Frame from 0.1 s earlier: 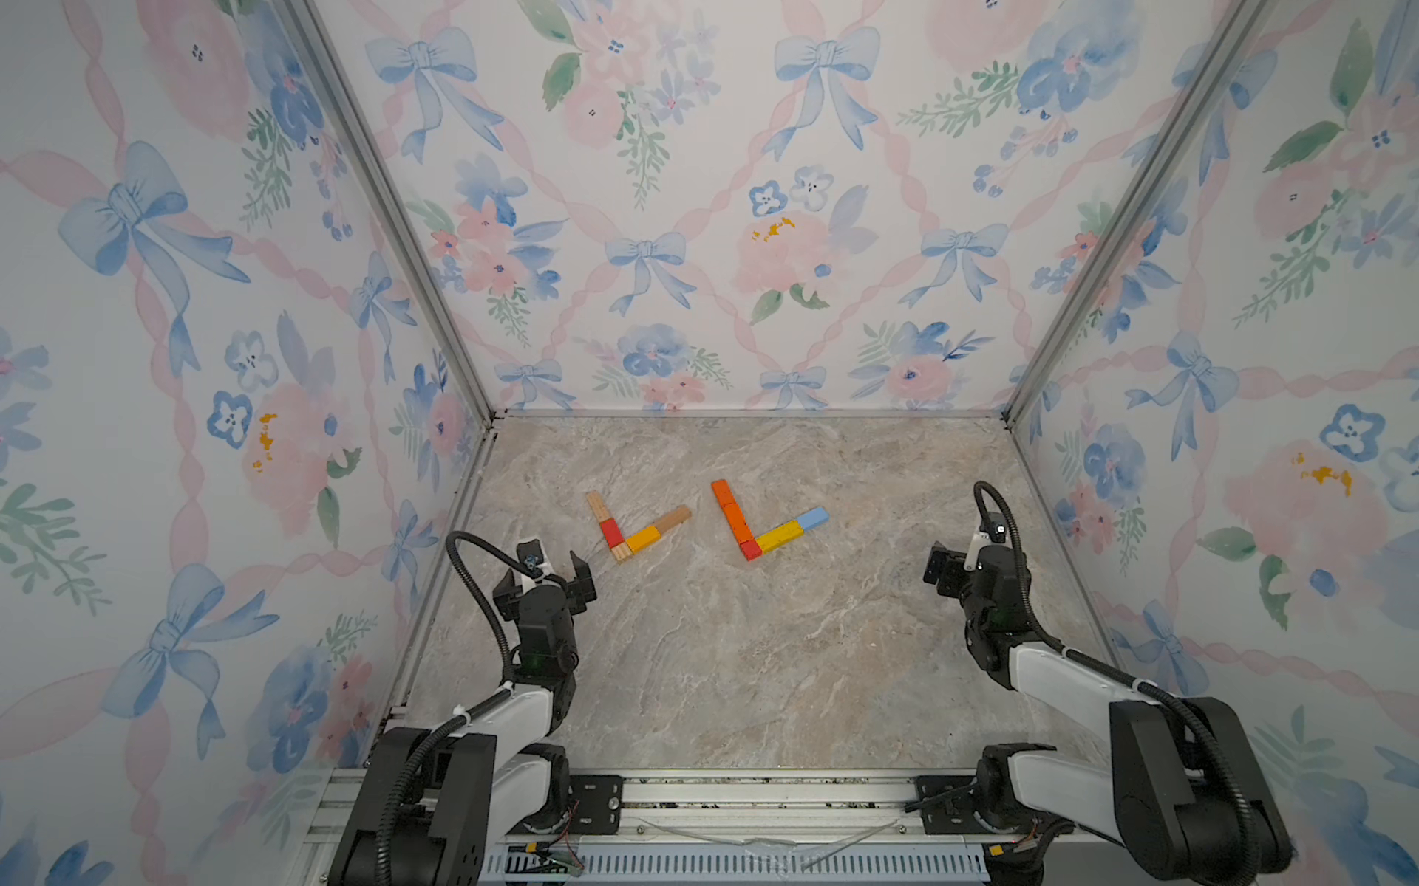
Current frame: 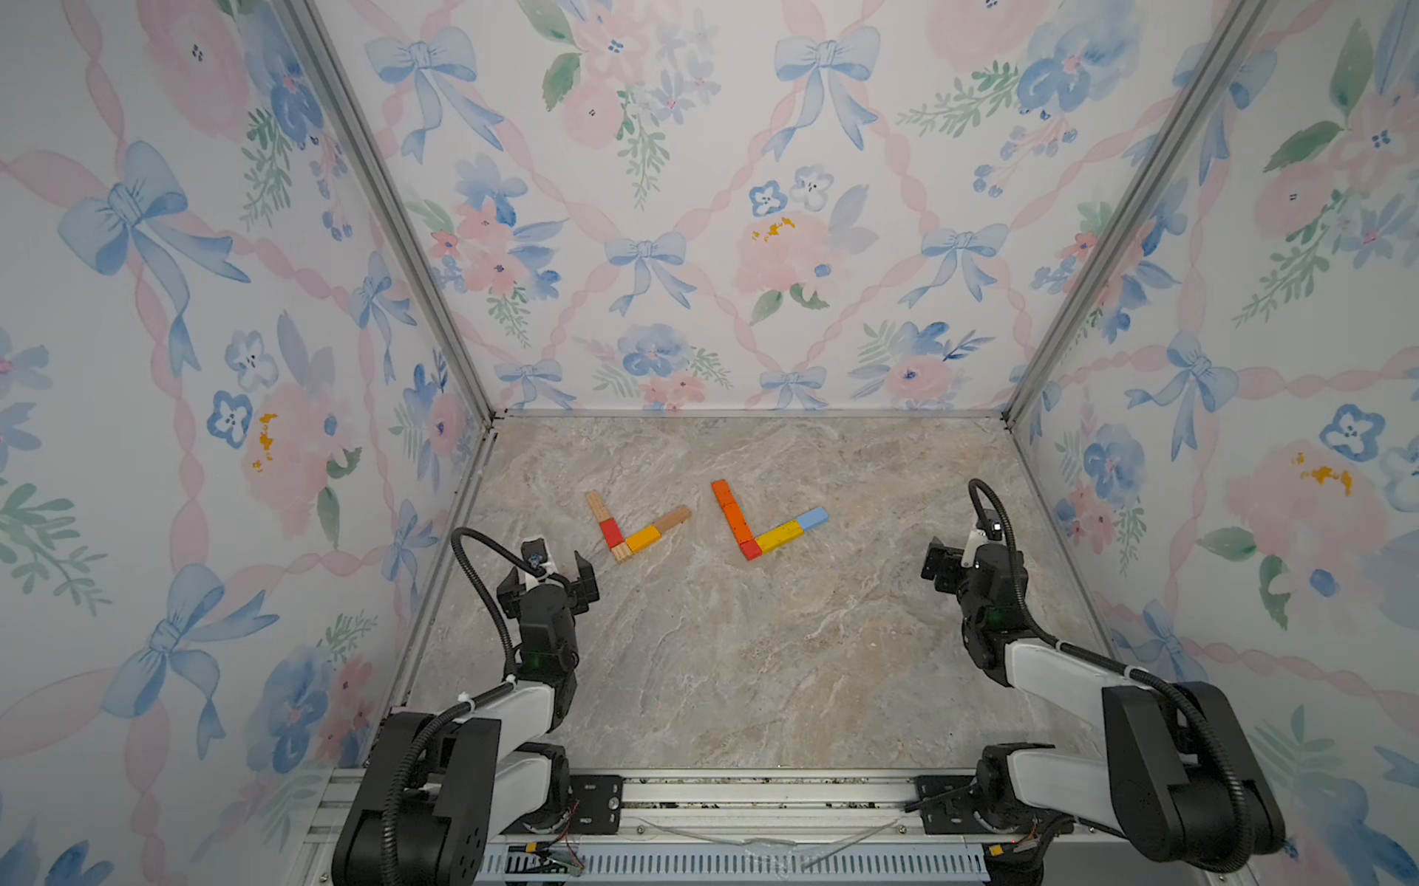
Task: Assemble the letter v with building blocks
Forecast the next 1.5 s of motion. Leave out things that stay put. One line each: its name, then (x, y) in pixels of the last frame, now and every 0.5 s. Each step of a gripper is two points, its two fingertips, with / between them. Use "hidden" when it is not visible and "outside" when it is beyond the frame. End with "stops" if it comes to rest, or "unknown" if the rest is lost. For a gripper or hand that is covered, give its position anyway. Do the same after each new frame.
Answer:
robot's left gripper: (521, 568)/(577, 555) (532, 555)/(587, 547) (542, 543)/(595, 538) (546, 541)/(599, 536)
robot's right gripper: (934, 541)/(990, 550) (921, 534)/(977, 540) (917, 528)/(970, 530) (913, 530)/(966, 532)

